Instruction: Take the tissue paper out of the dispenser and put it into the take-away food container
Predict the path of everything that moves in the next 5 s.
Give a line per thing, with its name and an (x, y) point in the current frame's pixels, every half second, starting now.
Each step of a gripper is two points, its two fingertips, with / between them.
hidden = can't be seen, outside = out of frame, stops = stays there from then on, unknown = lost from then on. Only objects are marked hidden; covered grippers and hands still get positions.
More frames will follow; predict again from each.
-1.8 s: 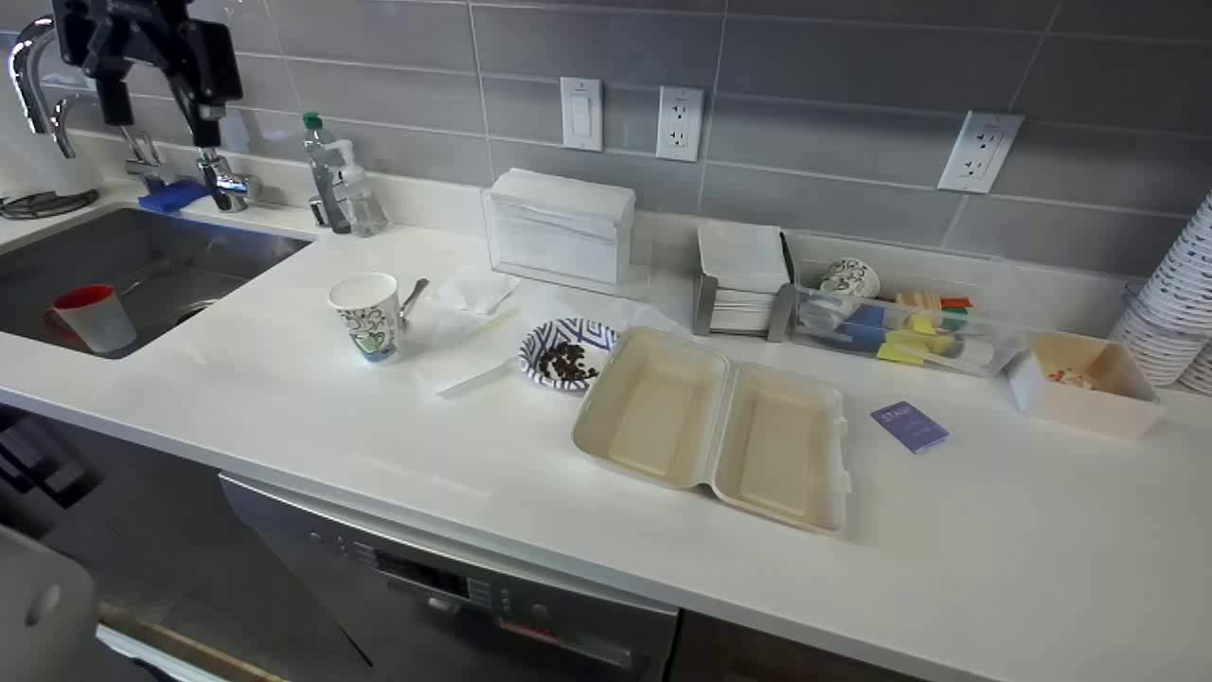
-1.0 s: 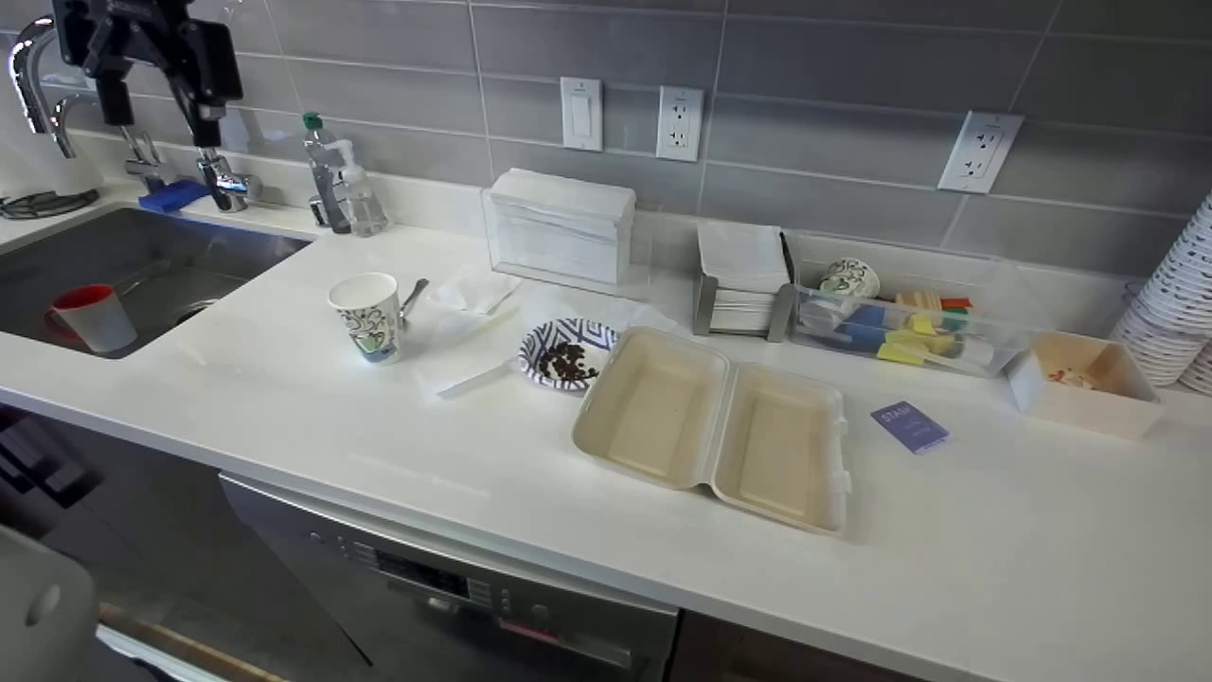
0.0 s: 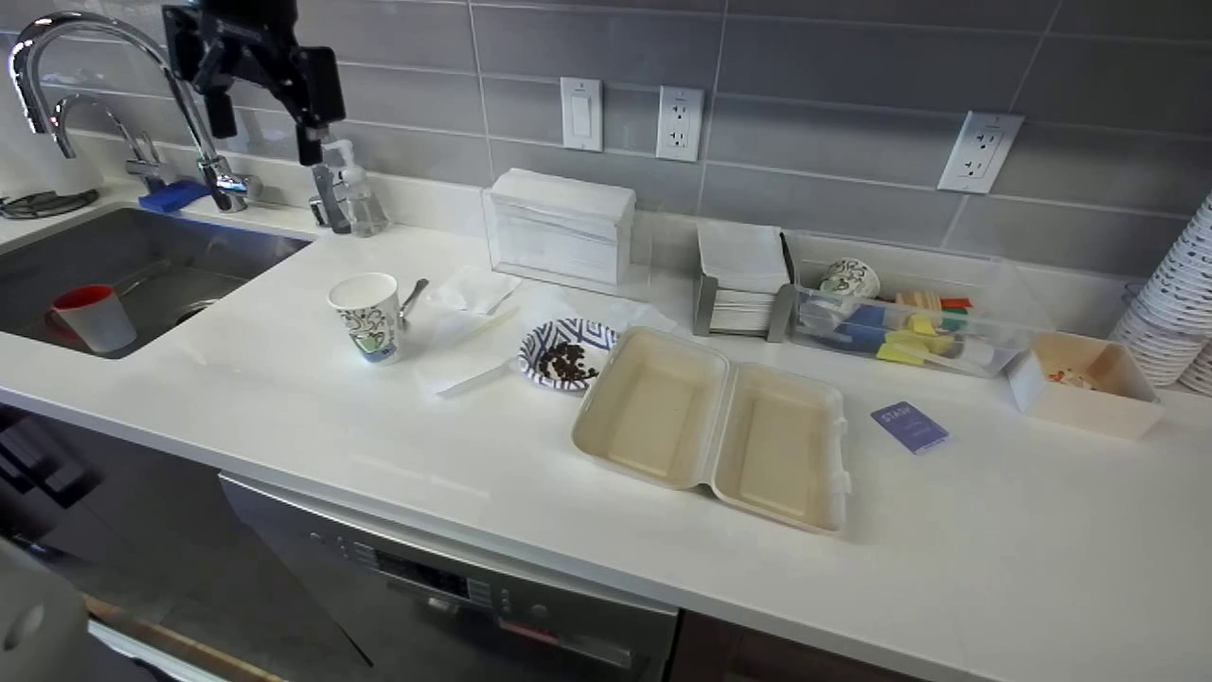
gripper: (312, 164)/(231, 140) (404, 202)/(323, 173) (528, 220)/(453, 199) (572, 238)/(503, 219) (593, 241)/(526, 218) (661, 244)/(603, 214) (726, 230)/(674, 202) (741, 233)/(692, 205) (750, 257)/(703, 229) (742, 257)/(707, 235) (744, 262)/(712, 242)

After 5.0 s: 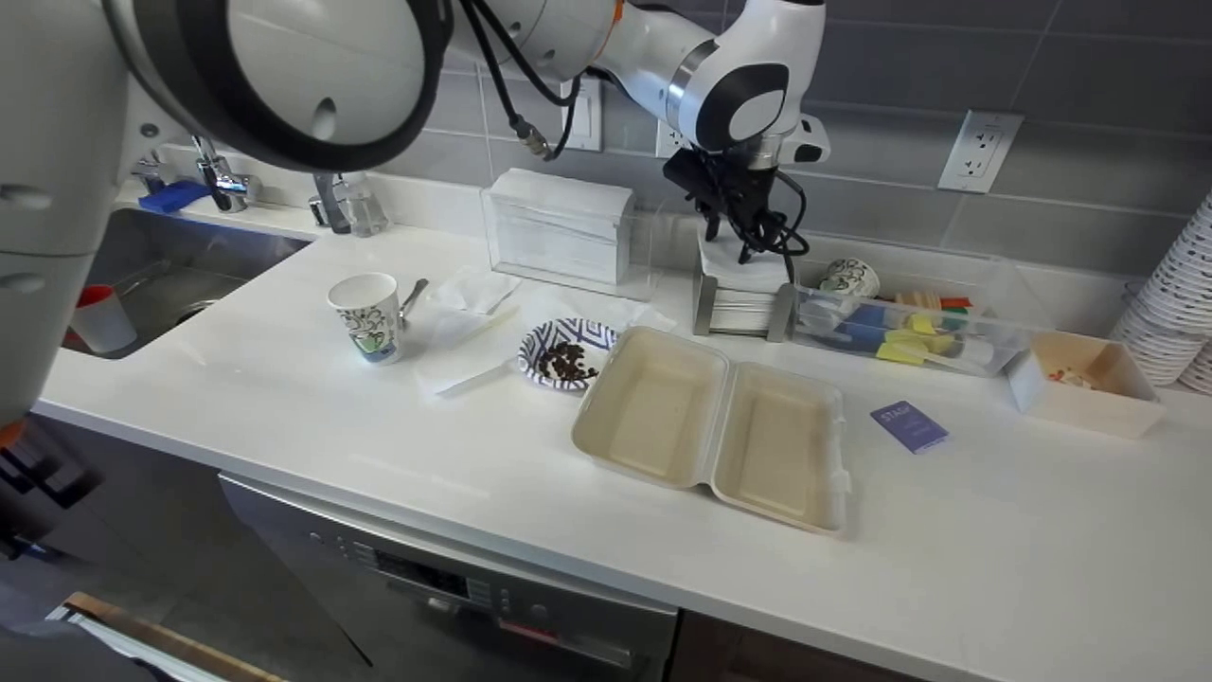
white tissue paper: (742, 256) (741, 256) (739, 256) (739, 255) (739, 253) (737, 250) (734, 245) (730, 240) (702, 264) (691, 276) (687, 313)
gripper: (744, 262)/(712, 242) (744, 260)/(719, 245) (741, 259)/(724, 249) (741, 257)/(726, 249) (736, 254)/(729, 250) (735, 249)/(734, 248) (739, 238)/(739, 238) (728, 227)/(728, 227) (687, 254)/(687, 254) (681, 264)/(680, 263) (680, 289)/(679, 289)

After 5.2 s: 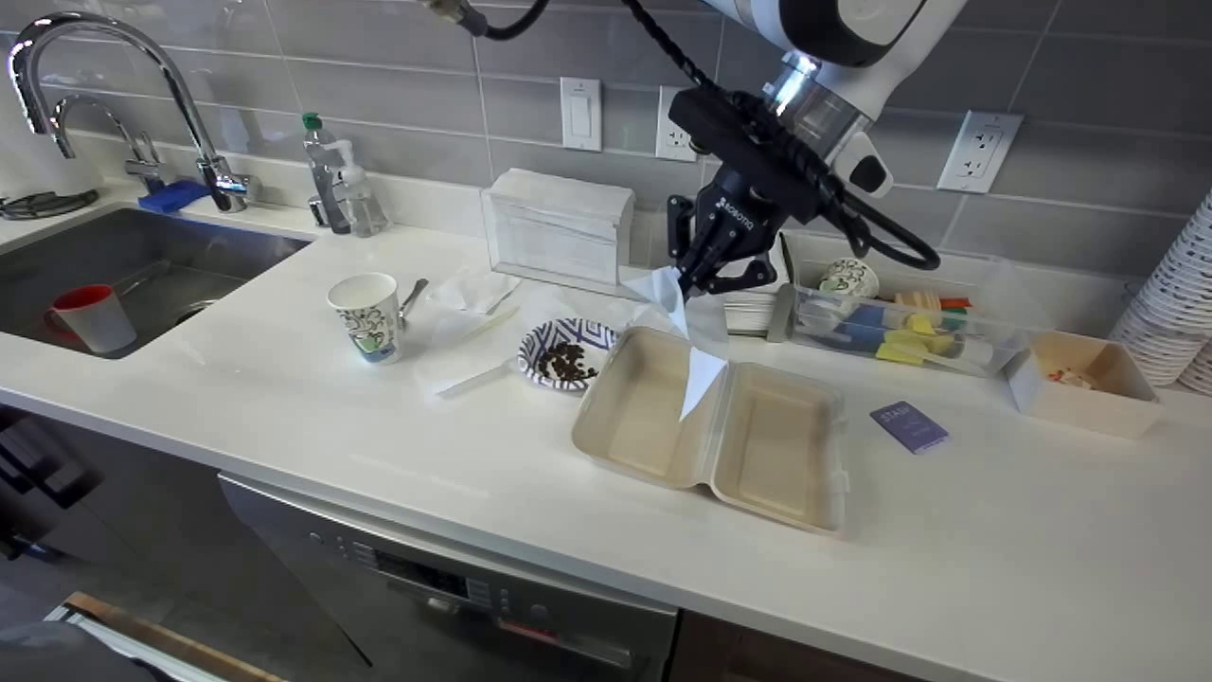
white tissue paper: (686, 332) (636, 329) (629, 369) (647, 396) (661, 405) stops
gripper: (673, 311)/(673, 310) (615, 307)/(614, 306) (617, 341)/(616, 340) (645, 385)/(645, 385) (665, 394)/(665, 394) (673, 400)/(673, 399) (692, 405)/(668, 384) (720, 381)/(656, 342) (719, 378)/(655, 343) (700, 392)/(638, 360) (698, 412)/(636, 387)

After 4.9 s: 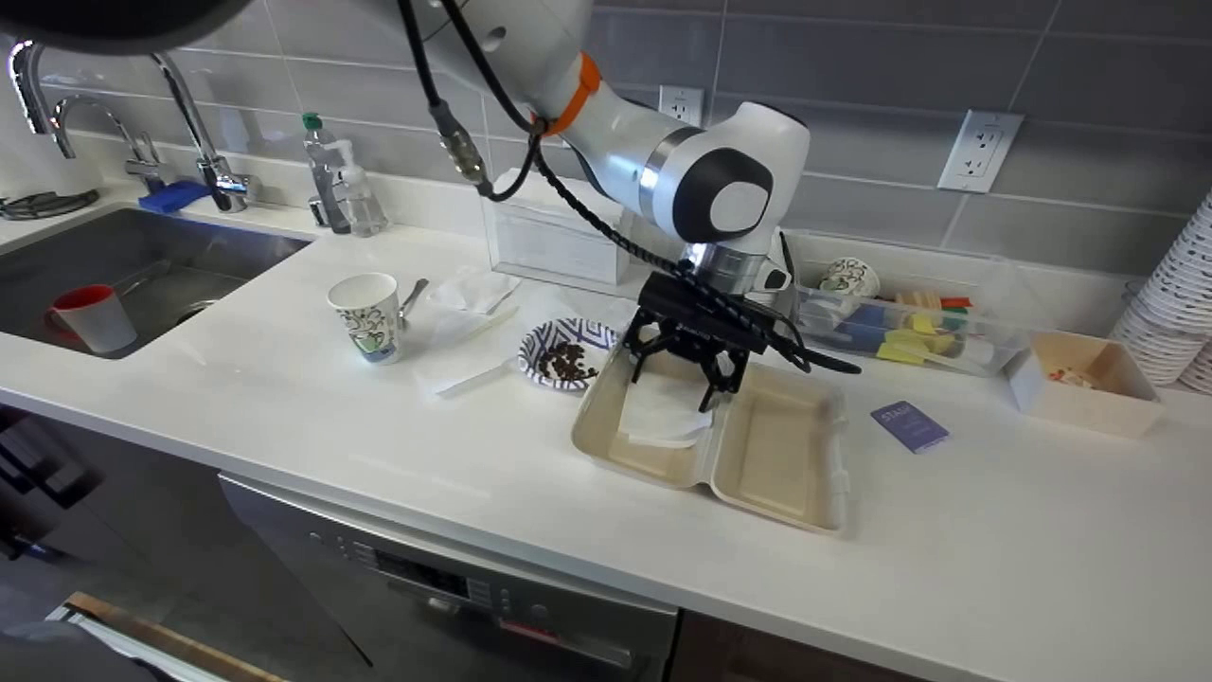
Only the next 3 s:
gripper: (700, 409)/(639, 384) (694, 415)/(633, 393) (697, 413)/(636, 394) (699, 398)/(640, 381) (699, 388)/(642, 370) (706, 383)/(650, 364) (713, 348)/(648, 330)

